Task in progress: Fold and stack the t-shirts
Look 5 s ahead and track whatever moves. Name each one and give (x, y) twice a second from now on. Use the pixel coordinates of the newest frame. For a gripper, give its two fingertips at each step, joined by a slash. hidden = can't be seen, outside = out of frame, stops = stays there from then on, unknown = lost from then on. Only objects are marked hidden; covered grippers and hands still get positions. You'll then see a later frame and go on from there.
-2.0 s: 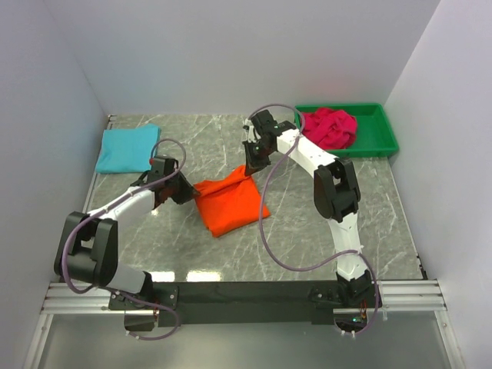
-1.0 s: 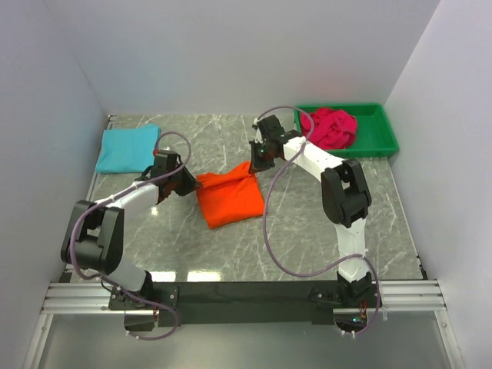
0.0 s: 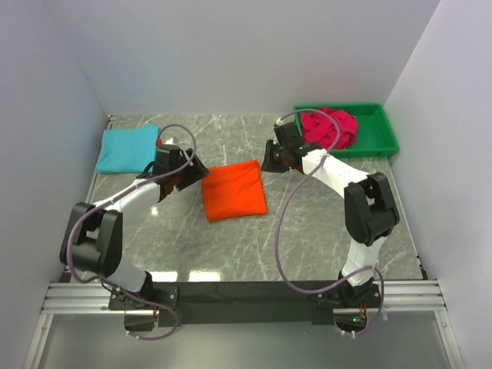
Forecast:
robot's left gripper: (194, 181)/(209, 173) (209, 172)/(215, 170) (215, 170)/(220, 168) (205, 155)/(220, 147) (213, 208)/(216, 206) (206, 210)/(209, 208) (204, 164)/(207, 161) (203, 170)/(206, 167) (179, 160)/(195, 145) (137, 184)/(159, 170) (135, 187)/(158, 173)
robot's right gripper: (262, 169)/(266, 170) (241, 169)/(244, 169) (252, 163)/(254, 165) (252, 154)/(255, 156) (243, 193)/(246, 195) (252, 200)/(254, 202) (249, 146)/(251, 148) (254, 162)/(256, 164) (254, 153)/(260, 156) (230, 201)/(239, 199) (270, 201)/(279, 199)

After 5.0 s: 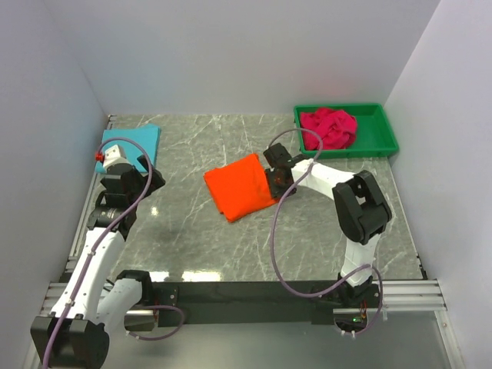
orange t-shirt: (240, 187) (241, 186) (243, 184) (243, 184) (243, 184) (244, 182) (244, 182) (244, 181) (237, 180) (199, 169) (169, 157)
robot's left gripper: (135, 186)/(159, 173) (139, 188)/(163, 176) (140, 189)/(163, 176) (142, 189)/(165, 177) (152, 194)/(173, 181) (176, 208)/(192, 192) (209, 204)/(220, 185) (226, 200)/(233, 182) (225, 194)/(225, 194) (179, 166)/(179, 166) (151, 148)/(151, 148)
robot's right gripper: (274, 198)/(283, 196) (222, 211)/(234, 201) (224, 224)/(231, 211) (230, 223)/(235, 212) (230, 220)/(233, 213) (235, 215)/(235, 215) (236, 206)/(236, 206) (232, 206)/(232, 206) (227, 210)/(231, 206) (237, 209)/(251, 199) (251, 221)/(265, 211)

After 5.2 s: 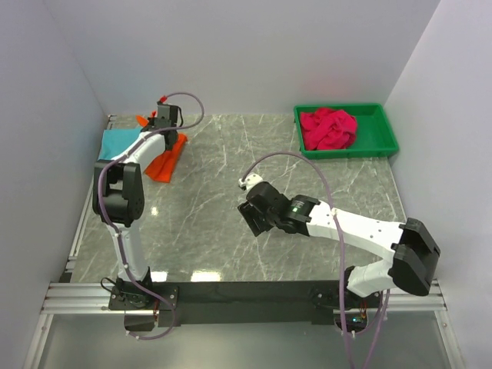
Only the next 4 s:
orange t-shirt: (162, 153) (150, 147) (138, 147) (128, 147) (123, 149) stops
robot's left gripper: (147, 143)/(147, 143) (134, 135)/(134, 135) (119, 138)/(119, 138) (109, 146)/(109, 146) (95, 149)/(110, 147) (85, 146)/(103, 138) (116, 133)/(138, 119) (91, 176)/(117, 157) (58, 222)/(81, 199)
robot's right gripper: (251, 225)/(265, 215) (251, 224)/(264, 214) (251, 226)/(264, 215) (251, 228)/(264, 217) (251, 227)/(263, 216) (252, 226)/(264, 215) (282, 190)/(298, 189) (348, 167)/(372, 179) (369, 181)/(394, 195)

